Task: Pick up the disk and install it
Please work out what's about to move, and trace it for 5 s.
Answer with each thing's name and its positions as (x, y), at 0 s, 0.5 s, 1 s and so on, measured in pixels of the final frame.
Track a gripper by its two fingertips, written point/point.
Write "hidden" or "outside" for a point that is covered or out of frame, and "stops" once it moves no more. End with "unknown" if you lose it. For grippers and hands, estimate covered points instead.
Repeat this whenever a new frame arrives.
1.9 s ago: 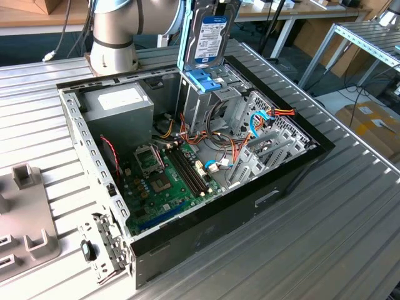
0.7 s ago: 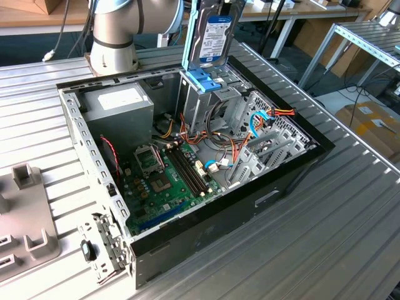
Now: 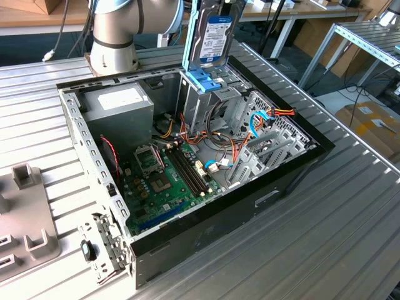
hard disk in blue caddy: (212, 33) (214, 34) (216, 35) (217, 35) (218, 36) (220, 36) (221, 36) (224, 37) (226, 37) (229, 37) (231, 38)
gripper: (218, 8)/(225, 14) (220, 10)/(226, 16) (221, 11)/(228, 17) (222, 11)/(229, 17) (224, 11)/(231, 17) (226, 12)/(233, 18) (228, 12)/(235, 18) (230, 12)/(237, 18) (233, 13)/(240, 19) (235, 13)/(242, 19) (237, 13)/(244, 19)

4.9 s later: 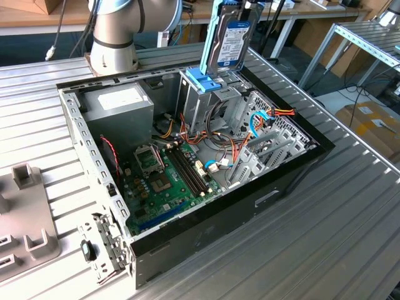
hard disk in blue caddy: (231, 37) (233, 38) (235, 38) (237, 38) (239, 39) (241, 39) (243, 39) (244, 39) (246, 39) stops
gripper: (237, 13)/(244, 19) (239, 14)/(246, 19) (241, 14)/(248, 20) (243, 14)/(250, 20) (245, 14)/(253, 20) (247, 15)/(255, 20) (249, 15)/(256, 21) (251, 15)/(258, 21) (252, 15)/(260, 21) (254, 16)/(261, 21) (255, 16)/(263, 21)

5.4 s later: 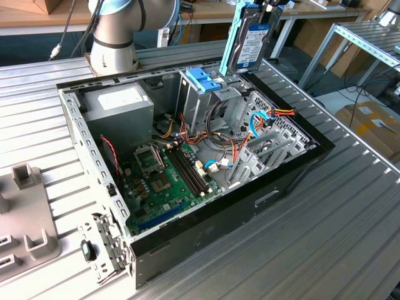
hard disk in blue caddy: (250, 40) (250, 40) (251, 40) (251, 40) (254, 43) (258, 46) (260, 49) (262, 52) (263, 52) (261, 53) (257, 54)
gripper: (257, 16)/(264, 21) (258, 16)/(265, 21) (258, 16)/(265, 21) (258, 16)/(265, 21) (261, 18)/(268, 24) (265, 22)/(273, 28) (267, 24)/(276, 30) (271, 28)/(279, 34) (271, 28)/(279, 34) (269, 28)/(277, 35) (264, 29)/(272, 36)

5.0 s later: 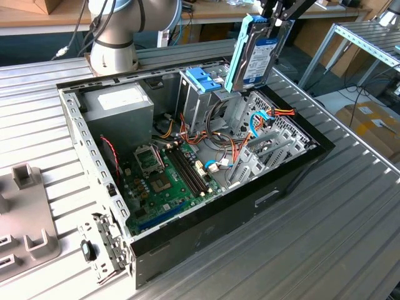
hard disk in blue caddy: (257, 54) (257, 52) (257, 51) (259, 50) (261, 52) (263, 53) (265, 55) (267, 57) (269, 59) (271, 60) (273, 62)
gripper: (264, 29)/(272, 36) (264, 27)/(273, 33) (266, 23)/(274, 30) (266, 23)/(274, 30) (267, 25)/(276, 31) (270, 26)/(278, 33) (273, 29)/(282, 35) (275, 30)/(284, 37) (277, 32)/(286, 39) (279, 34)/(289, 40) (282, 35)/(291, 42)

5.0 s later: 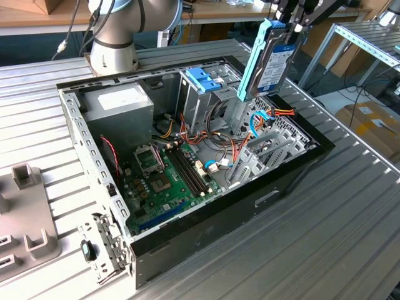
hard disk in blue caddy: (273, 62) (274, 63) (276, 64) (276, 64) (276, 65) (278, 67) (279, 68) (280, 68) (281, 69) stops
gripper: (282, 35)/(291, 42) (284, 37)/(294, 44) (285, 38)/(295, 45) (285, 38)/(295, 45) (286, 38)/(296, 46) (288, 40)/(298, 47) (289, 41)/(299, 48) (290, 41)/(300, 48) (291, 42)/(300, 49) stops

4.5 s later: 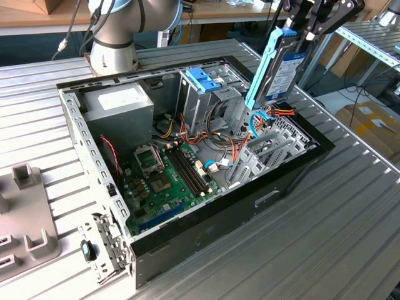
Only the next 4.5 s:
hard disk in blue caddy: (281, 69) (283, 71) (284, 72) (286, 73) (287, 75) (289, 77) stops
gripper: (292, 42)/(301, 50) (293, 43)/(303, 51) (294, 44)/(304, 52) (296, 46)/(306, 53) (299, 48)/(309, 55) (302, 50)/(313, 58) stops

